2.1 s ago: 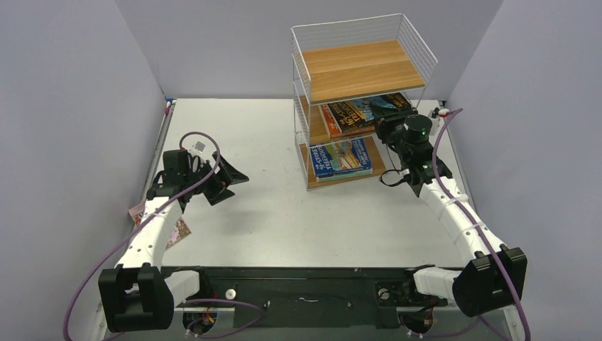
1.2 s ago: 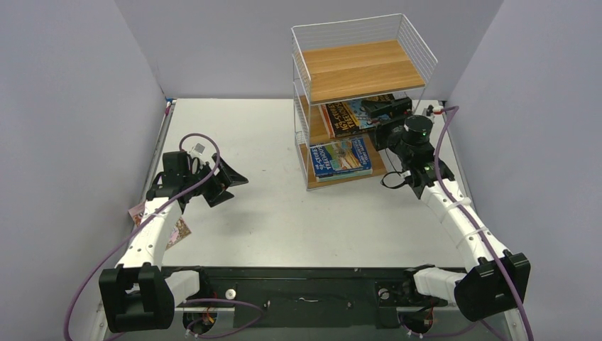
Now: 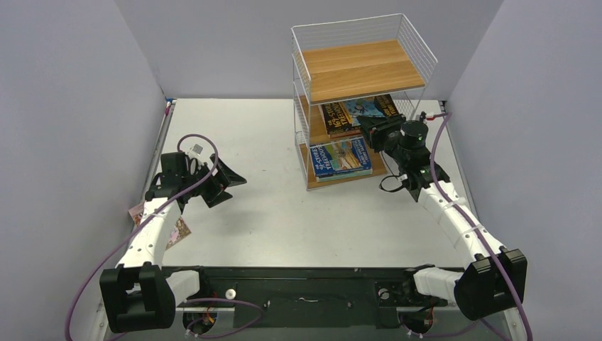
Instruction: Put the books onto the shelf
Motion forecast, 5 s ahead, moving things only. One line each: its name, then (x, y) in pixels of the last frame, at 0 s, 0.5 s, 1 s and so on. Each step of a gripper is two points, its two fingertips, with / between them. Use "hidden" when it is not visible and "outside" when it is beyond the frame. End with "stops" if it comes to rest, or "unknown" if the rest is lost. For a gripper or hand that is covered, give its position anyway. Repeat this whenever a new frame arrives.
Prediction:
robot's right gripper: (359, 118)/(359, 122) (360, 114)/(360, 124) (361, 106)/(362, 125) (359, 114)/(363, 135) (359, 124)/(363, 140) (364, 128)/(365, 132) (364, 126)/(365, 130) (363, 122)/(365, 131) (363, 124)/(365, 134) (363, 124)/(364, 128) (370, 123)/(370, 128)

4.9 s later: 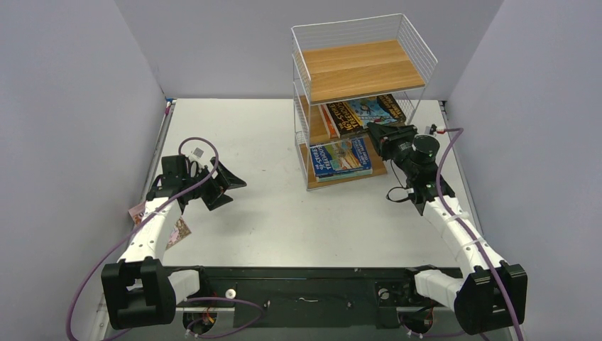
robot's left gripper: (232, 198)/(245, 183) (232, 198)/(245, 183) (232, 197)/(244, 182) (232, 197)/(244, 182) (232, 197)/(244, 182) (232, 197)/(244, 182) (232, 197)/(244, 182) (230, 198)/(243, 183) (200, 210)/(221, 191) (168, 214)/(193, 195) (154, 213)/(179, 198)
robot's right gripper: (369, 124)/(369, 128) (368, 122)/(368, 126) (363, 120)/(362, 125) (360, 113)/(358, 129) (359, 120)/(359, 124) (358, 120)/(358, 124) (357, 120)/(357, 125) (357, 114)/(355, 133) (361, 135)/(368, 153) (361, 166)/(373, 183) (365, 174)/(380, 190)

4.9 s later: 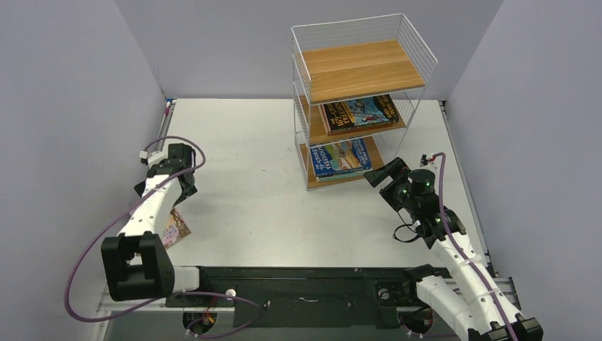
pink floral book: (160, 221) (160, 221) (160, 221) (160, 221) (158, 223) (156, 225) (156, 227) (182, 218) (246, 212) (257, 212) (265, 215)
robot's left gripper: (153, 213)/(179, 198) (160, 217)/(185, 205) (162, 221)/(183, 207) (169, 220)/(184, 206) (161, 225)/(176, 208) (145, 220)/(162, 199) (162, 228)/(172, 206) (188, 214)/(201, 193) (258, 209)/(277, 194) (226, 194)/(250, 179) (231, 226)/(257, 217)
robot's right gripper: (365, 174)/(380, 190) (365, 176)/(381, 191) (365, 175)/(381, 190) (365, 175)/(381, 190) (366, 175)/(382, 190) (365, 176)/(381, 191) (369, 176)/(384, 191) (369, 171)/(384, 186) (371, 172)/(385, 187) (370, 178)/(385, 193) (341, 188)/(355, 200)

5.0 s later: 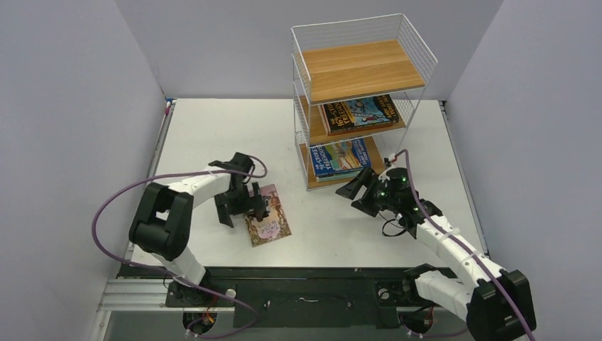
pink floral book: (265, 215) (286, 231) (288, 230) (292, 228) (296, 227) (297, 227) (302, 218) (306, 210) (314, 216) (341, 198) (375, 116)
robot's left gripper: (234, 226)/(261, 218) (258, 240)/(286, 240) (253, 238)/(274, 226) (272, 222)/(289, 213) (290, 220)/(299, 215) (292, 219)/(293, 219) (304, 210)/(304, 209) (309, 197)/(309, 197) (298, 200)/(312, 194) (261, 182)/(274, 173) (254, 183)/(267, 174)
robot's right gripper: (337, 191)/(352, 202) (339, 222)/(355, 231) (324, 221)/(341, 229) (303, 214)/(314, 224) (304, 214)/(316, 225) (315, 214)/(327, 225) (316, 213)/(326, 222) (314, 207)/(318, 210) (320, 215)/(321, 215) (348, 204)/(350, 204) (380, 117)/(383, 117)

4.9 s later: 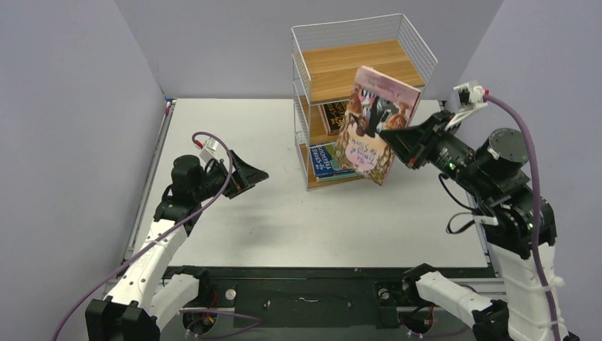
pink floral book: (376, 124) (369, 58) (371, 66) (372, 75) (374, 84) (374, 84) (375, 82) (374, 77) (370, 73) stops
robot's right gripper: (380, 129)/(382, 129) (374, 62)/(375, 64) (375, 77)/(375, 80) (383, 73)/(382, 91) (372, 83)/(373, 106) (373, 94)/(374, 112) (373, 100)/(373, 106) (369, 93)/(369, 95) (366, 89)/(366, 91) (366, 78)/(364, 90) (366, 79)/(363, 98)

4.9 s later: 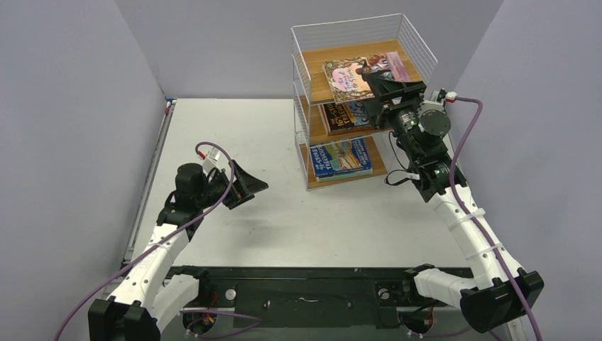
robot's right gripper: (367, 76)/(364, 95) (363, 87)/(362, 107) (365, 107)/(373, 124) (390, 123)/(396, 128) (380, 108)/(382, 110) (374, 97)/(376, 98) (371, 94)/(373, 96) (368, 94)/(370, 96) (389, 92)/(390, 94) (397, 86)/(398, 88) (399, 87)/(401, 88)

